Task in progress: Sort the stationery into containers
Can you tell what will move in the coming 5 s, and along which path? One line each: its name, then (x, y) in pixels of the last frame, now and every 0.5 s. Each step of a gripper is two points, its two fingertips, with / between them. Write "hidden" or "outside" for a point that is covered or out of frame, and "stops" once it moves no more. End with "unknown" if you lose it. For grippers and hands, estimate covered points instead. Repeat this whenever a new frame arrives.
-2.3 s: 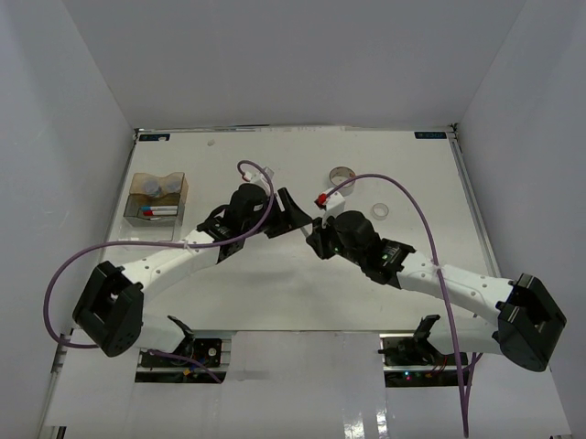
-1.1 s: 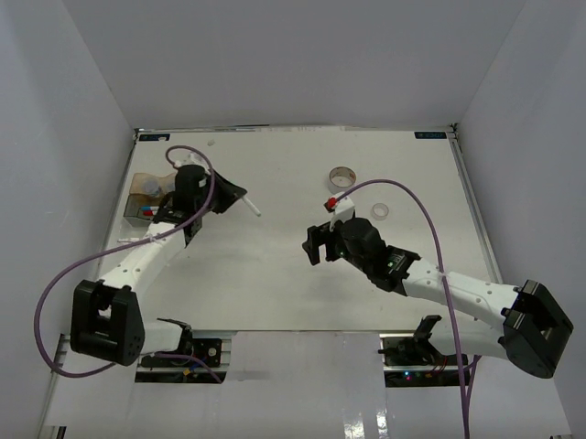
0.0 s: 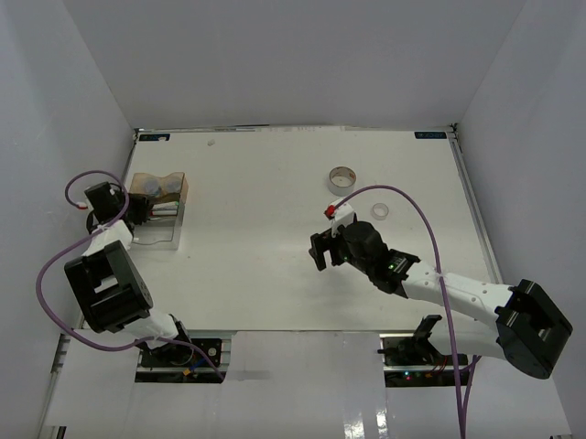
white pen with pink cap: hidden hidden (334, 221) (335, 221) (330, 226) (308, 240) (287, 237) (274, 232) (232, 219) (163, 201) (154, 208)
robot's left gripper: (151, 203)/(152, 197) (147, 203)/(149, 193) (187, 196)/(209, 187) (197, 215)/(224, 212) (201, 218)/(227, 214) (244, 230)/(264, 223) (276, 237)/(292, 231) (286, 232)/(289, 231) (215, 201)/(217, 199) (149, 196)/(150, 193) (142, 203)/(144, 194)
robot's right gripper: (310, 249)/(334, 235) (313, 246)/(338, 234) (325, 227)/(353, 224) (327, 224)/(345, 224) (335, 223)/(338, 224) (311, 246)/(313, 244) (289, 246)/(292, 244) (282, 249)/(297, 239) (296, 252)/(321, 237) (312, 252)/(337, 238) (313, 249)/(338, 236)

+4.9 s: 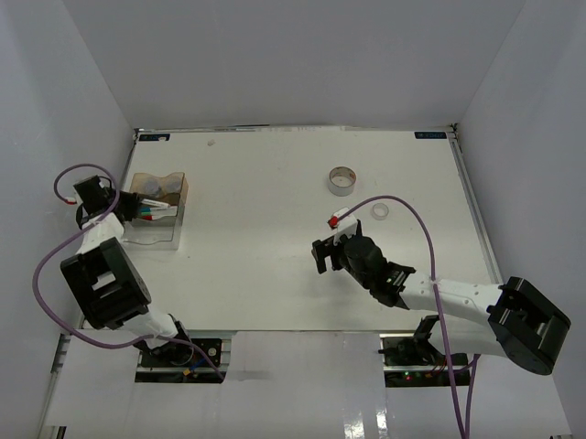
white pen with pink cap: (151, 202) (157, 214) (157, 214) hidden hidden hidden (157, 214) stops
large tape roll: (342, 180) (342, 180) (342, 180) (342, 180) (341, 182) (336, 200) (306, 222) (305, 227) (306, 228) (305, 229) (294, 230)
robot's left gripper: (142, 200)/(143, 196) (142, 204)/(145, 190) (186, 197)/(205, 185) (198, 216)/(219, 208) (200, 216)/(220, 209) (211, 217)/(229, 210) (256, 230)/(274, 226) (284, 226)/(309, 222) (283, 229)/(305, 224) (292, 228)/(306, 225) (280, 228)/(294, 225)
robot's right gripper: (313, 249)/(338, 236) (316, 246)/(342, 233) (353, 192)/(383, 194) (347, 178)/(369, 182) (352, 183)/(362, 185) (349, 197)/(351, 198) (314, 215)/(315, 214) (313, 219)/(314, 219) (313, 220)/(315, 220) (313, 220)/(315, 220) (307, 222)/(329, 212)

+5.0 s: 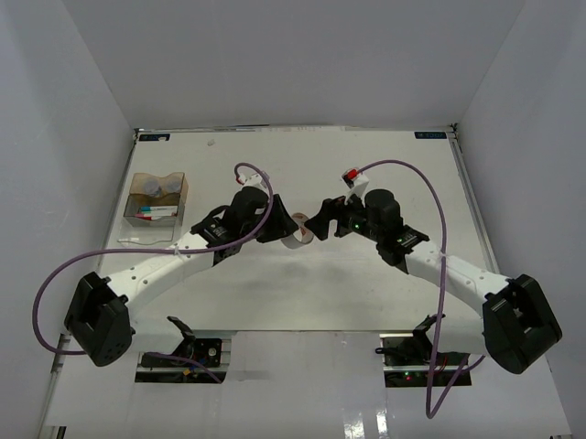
large tape roll: (296, 230) (208, 211) (138, 213) (140, 225) (144, 227) (149, 228) (144, 229) (138, 230) stops
robot's left gripper: (282, 229)/(296, 225) (194, 216)/(206, 205) (125, 221)/(134, 206) (127, 232)/(135, 217) (134, 239)/(141, 224) (131, 245)/(143, 219) (132, 216)/(150, 190) (218, 223)/(241, 217) (221, 220)/(243, 218) (222, 221)/(243, 219) (245, 227)/(264, 226)
robot's right gripper: (306, 222)/(328, 212) (320, 227)/(343, 217) (323, 237)/(346, 228) (323, 238)/(346, 229) (323, 238)/(347, 229) (324, 238)/(347, 229) (340, 231)/(367, 227) (386, 208)/(413, 215) (387, 203)/(406, 208) (388, 212)/(395, 214) (351, 215)/(353, 215)

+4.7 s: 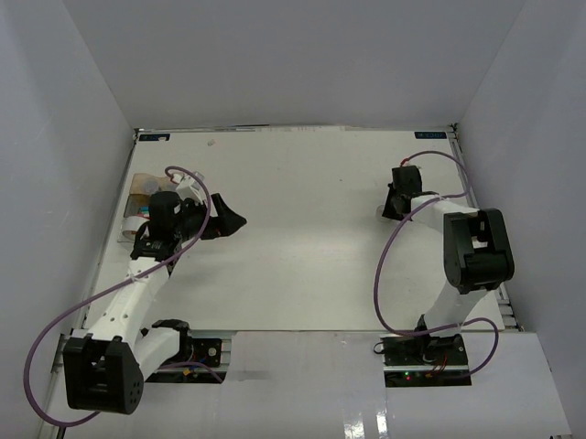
small clear tape roll: (385, 211) (374, 216) (365, 219) (365, 219) (364, 218) (356, 218) (328, 222) (302, 227) (281, 226) (260, 224) (202, 224)
robot's left gripper: (224, 222)/(245, 220) (251, 230)/(270, 229) (248, 233)/(268, 231) (248, 235)/(268, 232) (248, 235)/(268, 232) (248, 236)/(268, 233) (260, 242)/(279, 234) (286, 231)/(304, 224) (299, 230)/(304, 229) (278, 232)/(283, 230) (188, 218)/(194, 214)
robot's right gripper: (387, 213)/(393, 215) (336, 217)/(339, 216) (376, 219)/(383, 219) (373, 220)/(381, 221) (370, 210)/(377, 211) (370, 218)/(371, 218) (329, 217)/(330, 217) (307, 223)/(308, 222) (304, 225)/(306, 224) (299, 229)/(321, 219) (313, 240)/(337, 229)

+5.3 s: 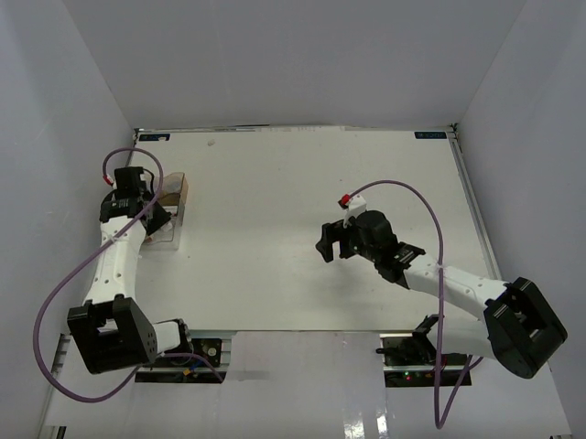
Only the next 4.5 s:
robot's left gripper: (161, 225)/(166, 221) (160, 228)/(165, 224) (156, 228)/(164, 222) (150, 226)/(166, 213) (147, 199)/(178, 188) (144, 223)/(178, 215) (154, 229)/(186, 221) (155, 235)/(187, 228) (154, 245)/(186, 238) (152, 254)/(184, 247)
robot's right gripper: (317, 244)/(341, 234) (319, 245)/(341, 235) (319, 246)/(342, 236) (320, 245)/(343, 235) (346, 211)/(375, 201) (401, 216)/(436, 209) (409, 232)/(445, 225) stops

